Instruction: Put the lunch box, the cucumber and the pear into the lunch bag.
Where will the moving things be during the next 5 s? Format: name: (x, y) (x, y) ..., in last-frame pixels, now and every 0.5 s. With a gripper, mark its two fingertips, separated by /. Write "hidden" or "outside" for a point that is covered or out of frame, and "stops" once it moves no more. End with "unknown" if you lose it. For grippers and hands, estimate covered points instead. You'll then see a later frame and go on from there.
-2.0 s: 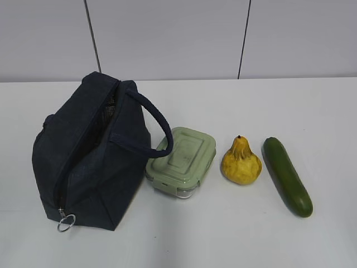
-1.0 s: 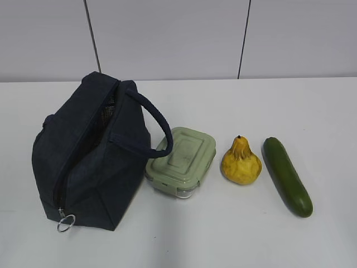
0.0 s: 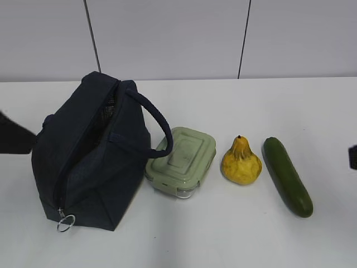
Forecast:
green cucumber: (288, 177) (288, 177) (288, 177) (288, 177) (288, 177) (288, 177) (288, 177) (286, 176) (285, 175) (290, 160) (199, 104)
robot's left gripper: (5, 138)/(24, 146) (39, 117)/(58, 121) (54, 136)/(69, 139) (65, 137)/(65, 137) (65, 135)/(65, 135) stops
robot's right gripper: (353, 167)/outside (294, 95)/(314, 94) (268, 92)/(285, 91) (229, 107)/(246, 105) (231, 106)/(249, 103) (258, 141)/(277, 138) (277, 180)/(297, 176) (277, 191)/(296, 187) (277, 196)/(298, 190) (283, 192)/(300, 187) (207, 95)/(224, 93)

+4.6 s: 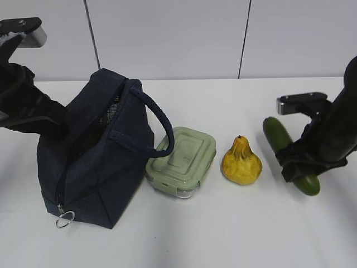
green-lidded lunch box: (181, 162) (181, 162) (181, 162) (182, 162) (190, 162) stops
green cucumber: (291, 156) (176, 91) (102, 60) (96, 81) (121, 114) hidden hidden hidden hidden hidden hidden
yellow pear: (242, 162) (242, 162) (242, 162) (242, 162) (242, 162) (242, 162) (242, 162) (239, 140) (237, 111) (98, 53) (114, 129)
robot's right gripper: (284, 180)/(302, 175) (166, 81)/(185, 81) (82, 95)/(104, 96) (80, 115)/(99, 115) (111, 150)/(133, 143) (104, 114)/(135, 104) (208, 120)/(234, 110) (218, 151)/(241, 140) (239, 137)/(246, 133) (94, 41)/(104, 39) (110, 128)/(122, 122)

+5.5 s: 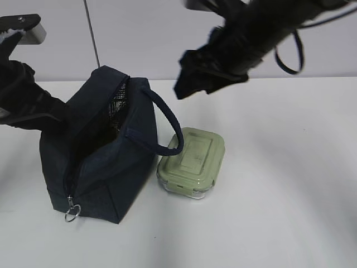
green-lidded lunch box: (191, 162) (191, 162) (191, 162) (191, 162) (189, 162) (187, 155) (205, 119) (176, 80) (112, 64) (127, 112) (123, 132)
robot's right gripper: (174, 99)/(198, 95) (215, 141)/(233, 156) (201, 157)/(215, 174) (197, 161)/(213, 175) (195, 153)/(211, 167) (192, 162)/(201, 172) (220, 140)/(229, 148) (190, 56)/(200, 65) (115, 66)/(130, 72) (141, 125)/(156, 124) (115, 124)/(131, 123)

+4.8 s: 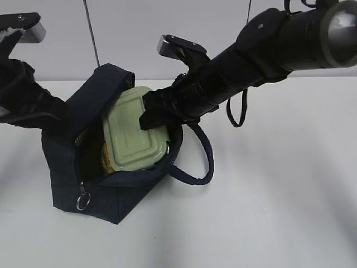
dark blue lunch bag: (107, 146) (102, 146) (101, 146) (101, 146) (103, 144) (135, 134) (147, 135) (159, 136) (171, 137) stops
green-lidded lunch box: (136, 130) (106, 136) (98, 145) (98, 145) (100, 143) (130, 133) (140, 135) (151, 136) (161, 138) stops
yellow pear: (119, 156) (128, 154) (127, 153) (127, 153) (128, 152) hidden hidden hidden hidden hidden hidden
robot's left gripper: (66, 129)/(66, 129) (65, 131)/(65, 131) (65, 131)/(65, 131) (65, 131)/(65, 131) (66, 129)/(66, 129) (89, 113)/(89, 113) (117, 108)/(117, 108) (112, 107)/(127, 110) (109, 71)/(124, 75) (80, 84)/(97, 92) (80, 81)/(97, 89)
robot's right gripper: (137, 128)/(152, 128) (95, 130)/(114, 128) (116, 98)/(138, 94) (138, 114)/(156, 110) (150, 119)/(150, 119) (183, 111)/(183, 111) (210, 111)/(210, 111) (196, 105)/(219, 104) (212, 67)/(238, 64) (159, 164)/(185, 138) (135, 224)/(160, 200)

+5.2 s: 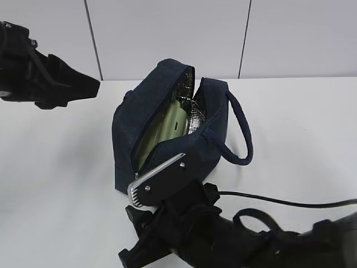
robot's left gripper: (81, 81)/(97, 88) (82, 81)/(97, 87) (82, 80)/(97, 87) (82, 80)/(97, 87) (82, 80)/(97, 87) (82, 80)/(97, 87) (82, 81)/(97, 87) (84, 87)/(95, 92) (89, 99)/(99, 107) (96, 104)/(101, 110) (114, 122)/(118, 132)
robot's right gripper: (127, 223)/(149, 204) (120, 215)/(141, 201) (124, 211)/(145, 199) (118, 215)/(141, 200) (112, 215)/(136, 200) (125, 210)/(136, 204) (131, 213)/(131, 212) (130, 190)/(130, 190) (132, 161)/(132, 161) (133, 146)/(133, 146) (135, 146)/(135, 146)

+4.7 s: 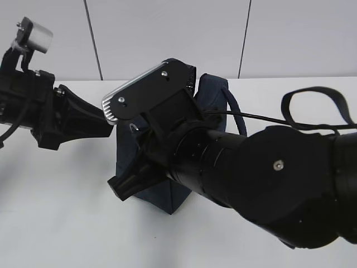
dark blue lunch bag: (172, 137) (172, 137) (172, 137) (172, 137) (173, 139) (173, 140) (173, 143) (172, 145) stops
robot's left gripper: (108, 120)/(112, 127) (119, 128)/(124, 140) (130, 141)/(134, 149) (134, 145)/(134, 145) (135, 147)/(135, 147) (134, 149)/(134, 149) (134, 153)/(134, 153) (134, 153)/(134, 153) (120, 150)/(125, 159) (48, 131)/(60, 143) outside
robot's right gripper: (133, 146)/(134, 146) (135, 146)/(135, 146) (135, 146)/(135, 146) (132, 128)/(132, 128) (158, 93)/(158, 93) (183, 62)/(183, 62) (207, 60)/(207, 60) (213, 91)/(213, 91) (201, 59)/(210, 74) (231, 67)/(245, 70) (292, 98)/(311, 95)

